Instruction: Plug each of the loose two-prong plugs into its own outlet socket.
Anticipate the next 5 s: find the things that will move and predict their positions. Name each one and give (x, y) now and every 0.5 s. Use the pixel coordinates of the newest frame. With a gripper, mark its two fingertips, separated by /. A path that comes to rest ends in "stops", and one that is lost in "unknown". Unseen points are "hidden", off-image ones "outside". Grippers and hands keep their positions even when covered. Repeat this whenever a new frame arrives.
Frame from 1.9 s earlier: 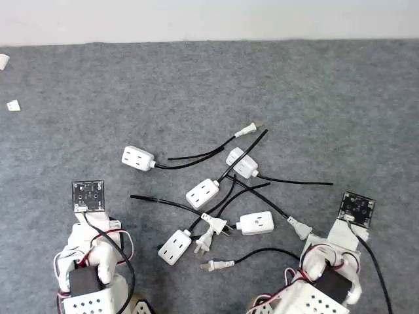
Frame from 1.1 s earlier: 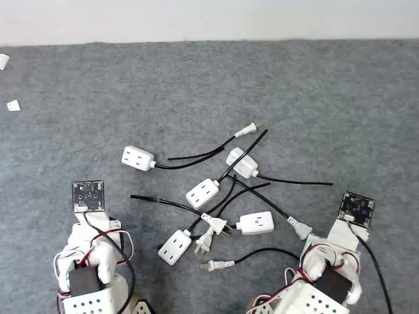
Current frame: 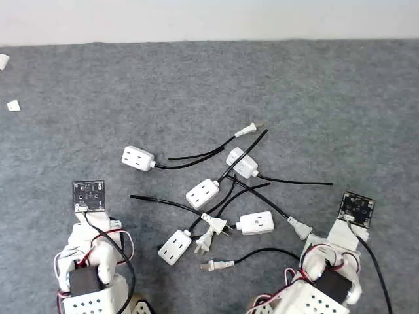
white outlet socket with black cord: (177, 244) (177, 244) (177, 244) (177, 244) (177, 242) (174, 232) (171, 221) (161, 198) (150, 178) (157, 193) (162, 201)
white two-prong plug with black cord: (200, 215) (200, 215) (200, 215) (200, 215) (200, 215) (200, 212) (199, 210) (195, 202) (187, 194) stops
white outlet socket with black cord: (206, 190) (206, 190) (206, 190) (206, 190) (206, 190) (206, 188) (205, 186) (203, 184) (200, 183) stops
left gripper: (102, 224)/(110, 222) (125, 211)/(134, 211) (143, 202)/(154, 203) (145, 208)/(161, 211) (163, 232)/(185, 244) (162, 224)/(181, 237) (161, 215)/(178, 230) (151, 196)/(168, 208) (138, 181)/(159, 188) (142, 194)/(166, 201) (142, 202)/(164, 207)

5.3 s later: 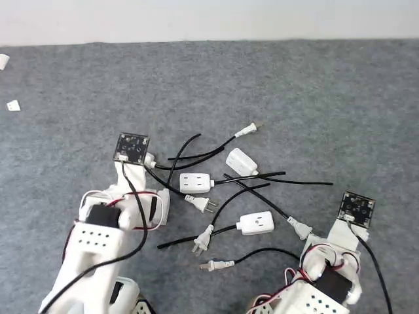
white outlet socket with black cord: (162, 201) (169, 204) (174, 205) stops
left gripper: (138, 202)/(155, 205) (159, 211)/(173, 215) (170, 208)/(184, 213) (138, 198)/(150, 200) (114, 201)/(124, 199) (109, 205)/(120, 202) (105, 203)/(116, 200) (101, 201)/(111, 198) (101, 199)/(112, 196) (100, 197)/(112, 193) (100, 194)/(113, 190)
right gripper: (312, 239)/(320, 242) (312, 239)/(320, 242) (312, 239)/(320, 242) (312, 239)/(320, 242) (302, 236)/(310, 237) (272, 226)/(280, 223) (231, 212)/(241, 206) (191, 199)/(202, 188) (192, 202)/(203, 190) (193, 206)/(205, 193) (194, 209)/(207, 196)

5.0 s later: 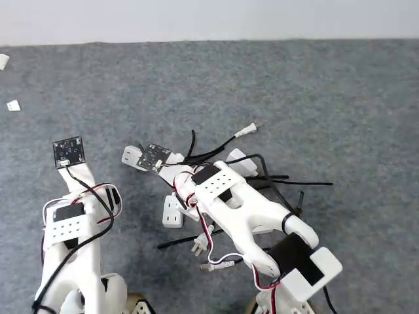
white two-prong plug with black cord: (189, 196) (189, 196) (189, 196) (188, 196) (187, 194) (186, 190) (184, 190) (184, 190) (189, 185) (198, 180) (209, 175)
left gripper: (100, 194)/(113, 190) (100, 194)/(113, 190) (100, 194)/(113, 190) (100, 194)/(113, 190) (104, 195)/(116, 192) (121, 201)/(132, 202) (132, 209)/(142, 212) (135, 209)/(145, 213) (135, 196)/(146, 198) (140, 195)/(155, 197) (149, 201)/(169, 204)
right gripper: (194, 209)/(207, 196) (196, 209)/(207, 197) (197, 209)/(206, 198) (197, 208)/(205, 198) (195, 206)/(203, 197) (190, 203)/(198, 194) (186, 203)/(194, 195) (183, 202)/(193, 195) (183, 196)/(194, 191) (190, 189)/(201, 186) (201, 183)/(213, 180)

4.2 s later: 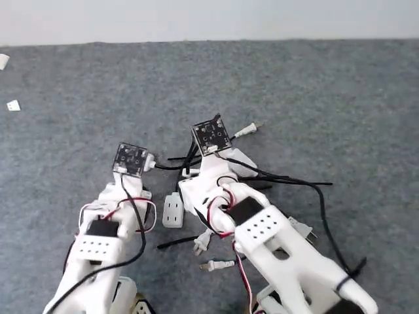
white outlet socket with black cord: (174, 205) (174, 205) (174, 205) (174, 205) (176, 202) (178, 199) stops
white two-prong plug with black cord: (191, 183) (202, 178) (214, 172) (223, 168) (223, 169) (223, 169) (217, 174) (208, 190) (201, 197) (199, 199) (194, 196)
left gripper: (135, 191)/(146, 192) (144, 197)/(160, 199) (152, 204)/(175, 206) (159, 207)/(187, 210) (161, 198)/(190, 201) (163, 190)/(193, 192) (155, 180)/(186, 181) (140, 193)/(161, 203) (152, 203)/(172, 217) (154, 213)/(170, 227) (136, 202)/(149, 210)
right gripper: (183, 193)/(194, 189) (195, 186)/(206, 183) (206, 180)/(217, 177) (215, 175)/(226, 173) (214, 174)/(226, 172) (214, 174)/(226, 171) (209, 178)/(220, 174) (199, 190)/(209, 184) (193, 200)/(202, 193) (191, 203)/(201, 196) (186, 200)/(197, 193)

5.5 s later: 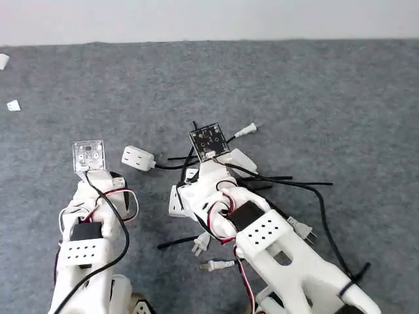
white outlet socket with black cord: (179, 196) (179, 196) (179, 196) (179, 196) (179, 196) (179, 196) (179, 198) (179, 198) (181, 202) (182, 205) (181, 207)
white two-prong plug with black cord: (185, 190) (184, 188) (182, 187) (181, 187) (180, 188) (180, 189) (179, 191) (179, 192) (181, 198) (181, 202) (179, 205)
right gripper: (178, 192)/(189, 188) (176, 190)/(187, 186) (174, 188)/(185, 184) (173, 187)/(184, 183) (172, 188)/(183, 183) (172, 188)/(182, 183) (170, 190)/(181, 184) (171, 192)/(181, 186) (173, 201)/(184, 195) (174, 211)/(185, 204) (174, 221)/(185, 213)

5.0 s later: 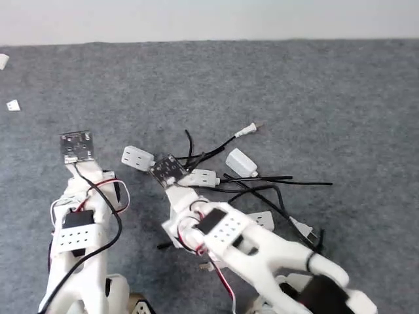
white outlet socket with black cord: (181, 207) (182, 205) (193, 195) hidden hidden hidden hidden hidden hidden hidden hidden
white two-prong plug with black cord: (179, 205) (178, 197) (186, 186) hidden hidden hidden hidden hidden hidden hidden hidden
left gripper: (99, 176)/(109, 173) (99, 174)/(112, 170) (100, 173)/(113, 169) (105, 172)/(118, 168) (138, 184)/(149, 186) (184, 201)/(192, 212) (214, 207)/(220, 223) (235, 207)/(239, 227) (239, 209)/(244, 231) (237, 212)/(242, 233) (245, 212)/(249, 236)
right gripper: (174, 222)/(185, 213) (172, 220)/(188, 209) (185, 209)/(201, 198) (252, 195)/(269, 190) (322, 215)/(336, 219) (380, 252)/(389, 264) (400, 267)/(407, 280) (401, 270)/(408, 283) (401, 270)/(408, 283) (400, 270)/(407, 283) (392, 270)/(400, 282)

